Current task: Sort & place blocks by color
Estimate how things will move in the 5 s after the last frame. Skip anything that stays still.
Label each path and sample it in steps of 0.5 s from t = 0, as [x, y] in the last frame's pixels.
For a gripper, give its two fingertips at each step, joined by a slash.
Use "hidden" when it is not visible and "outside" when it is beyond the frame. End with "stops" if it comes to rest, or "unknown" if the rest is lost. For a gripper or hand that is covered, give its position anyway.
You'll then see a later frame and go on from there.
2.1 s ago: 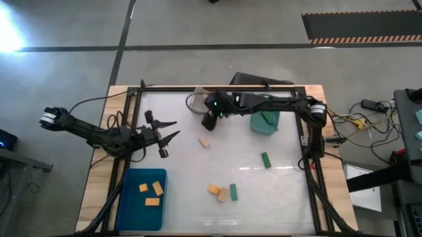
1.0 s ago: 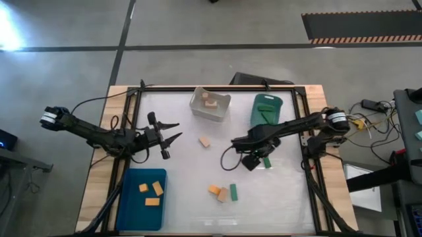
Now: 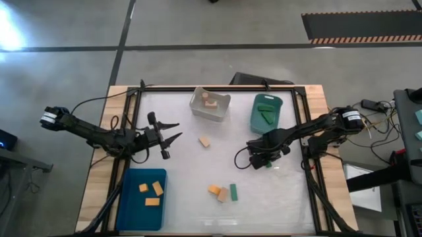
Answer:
green block: [266, 160] hidden hidden hidden hidden hidden hidden hidden hidden [268, 113] [268, 113]
robot's right gripper: [264, 164]/[268, 161] [263, 163]/[266, 161] [247, 148]/[249, 145] [262, 124]/[262, 121] [266, 112]/[266, 109] [267, 114]/[267, 111] [266, 113]/[268, 108] [267, 113]/[269, 107] [268, 111]/[272, 105] [258, 102]/[263, 96] [241, 111]/[245, 105]

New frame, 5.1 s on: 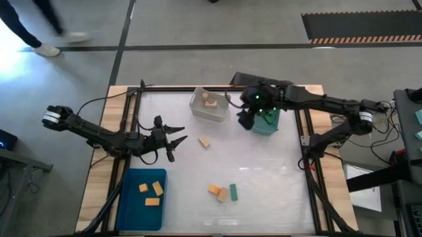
natural wood block: [204, 142] [204, 142] [204, 142] [204, 142] [204, 142] hidden hidden hidden hidden hidden [220, 98]
robot's right gripper: [237, 114]/[241, 107] [221, 130]/[223, 122] [212, 147]/[215, 140] [201, 146]/[205, 139] [201, 145]/[206, 139] [201, 145]/[205, 140] [199, 146]/[202, 142] [200, 135]/[202, 130] [206, 117]/[207, 112] [212, 106]/[214, 102] [221, 101]/[223, 97]

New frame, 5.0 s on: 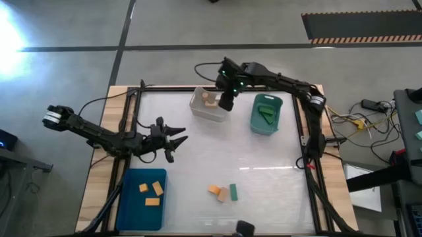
natural wood block: [220, 98] [220, 102] [220, 106] stops
robot's left gripper: [185, 129]/[187, 136] [185, 128]/[187, 135] [185, 128]/[187, 134] [185, 128]/[187, 134] [187, 137]/[188, 143] [192, 146]/[193, 152] [193, 151]/[193, 157] [199, 159]/[199, 165] [208, 184]/[208, 192] [209, 193]/[209, 201] [215, 184]/[214, 196]
robot's right gripper: [221, 101]/[223, 97] [214, 104]/[216, 100] [215, 103]/[217, 99] [214, 99]/[217, 94] [202, 102]/[203, 96] [203, 126]/[202, 122] [221, 165]/[221, 162] [237, 196]/[236, 194] [231, 193]/[230, 191] [233, 169]/[232, 167] [237, 167]/[236, 164]

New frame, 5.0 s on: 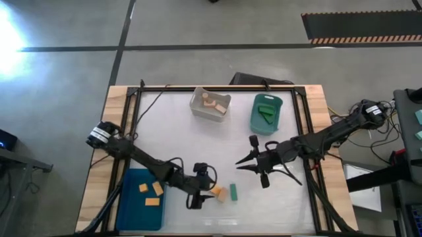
robot's left gripper: [215, 184]/[214, 196] [216, 182]/[214, 194] [218, 184]/[217, 194] [217, 186]/[216, 191] [170, 189]/[170, 194] [139, 208]/[140, 214] [139, 202]/[139, 210] [137, 204]/[138, 213] [167, 176]/[168, 185] [172, 159]/[175, 168] [173, 159]/[176, 168]
robot's right gripper: [237, 167]/[236, 164] [237, 167]/[236, 165] [236, 167]/[236, 165] [236, 167]/[236, 165] [236, 166]/[235, 164] [235, 163]/[234, 160] [233, 159]/[233, 156] [233, 159]/[233, 156] [233, 158]/[233, 156] [230, 165]/[230, 163] [226, 181]/[225, 179]

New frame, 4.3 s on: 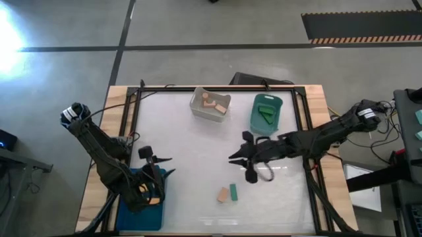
natural wood block: [223, 194] hidden hidden hidden hidden hidden [221, 93] [217, 96] [214, 102] [212, 109] [212, 112]
robot's right gripper: [229, 161]/[229, 159] [230, 177]/[230, 175] [227, 189]/[223, 183] [227, 197]/[219, 188] [225, 198]/[219, 192] [220, 186]/[217, 182] [214, 106]/[216, 102] [216, 95]/[217, 92] [212, 104]/[214, 101] [211, 106]/[213, 100] [207, 102]/[210, 96]

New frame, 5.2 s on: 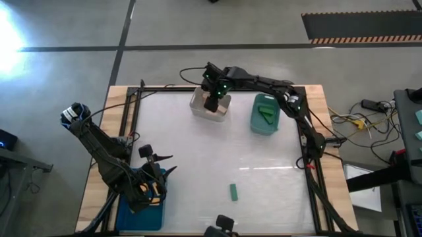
robot's right gripper: [207, 103]/[210, 98] [211, 120]/[213, 114] [212, 154]/[213, 149] [222, 187]/[227, 179] [232, 191]/[241, 185] [231, 193]/[237, 190] [234, 192]/[237, 190] [243, 167]/[244, 163] [254, 128]/[255, 125] [261, 117]/[262, 114] [258, 119]/[260, 115]

